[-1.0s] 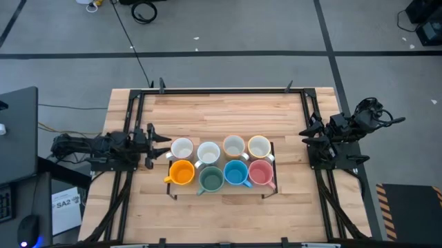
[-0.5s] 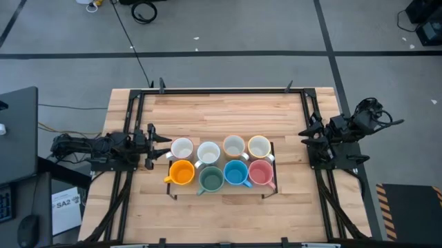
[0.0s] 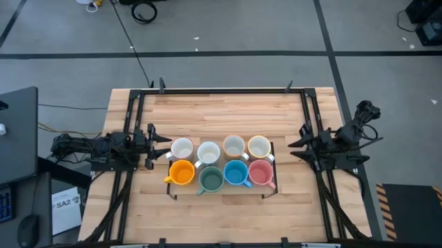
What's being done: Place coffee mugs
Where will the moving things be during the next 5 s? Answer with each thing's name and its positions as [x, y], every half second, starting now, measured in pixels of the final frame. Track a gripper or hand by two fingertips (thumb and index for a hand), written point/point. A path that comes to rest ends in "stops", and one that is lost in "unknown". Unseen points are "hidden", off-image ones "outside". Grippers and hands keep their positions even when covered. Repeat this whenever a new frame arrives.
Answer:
robot's right gripper: [289, 153]/[287, 146] [285, 152]/[284, 145] [280, 139]/[281, 132] [275, 143]/[275, 136] [272, 145]/[273, 139] stops

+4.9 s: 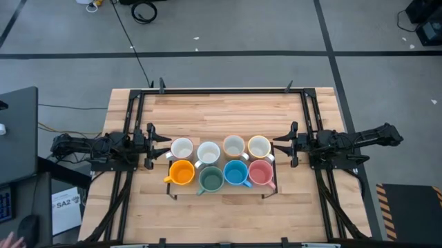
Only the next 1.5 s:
human hand: [3, 240]/[13, 232] [9, 236]/[22, 229] [14, 231]/[30, 226] [20, 227]/[39, 223]

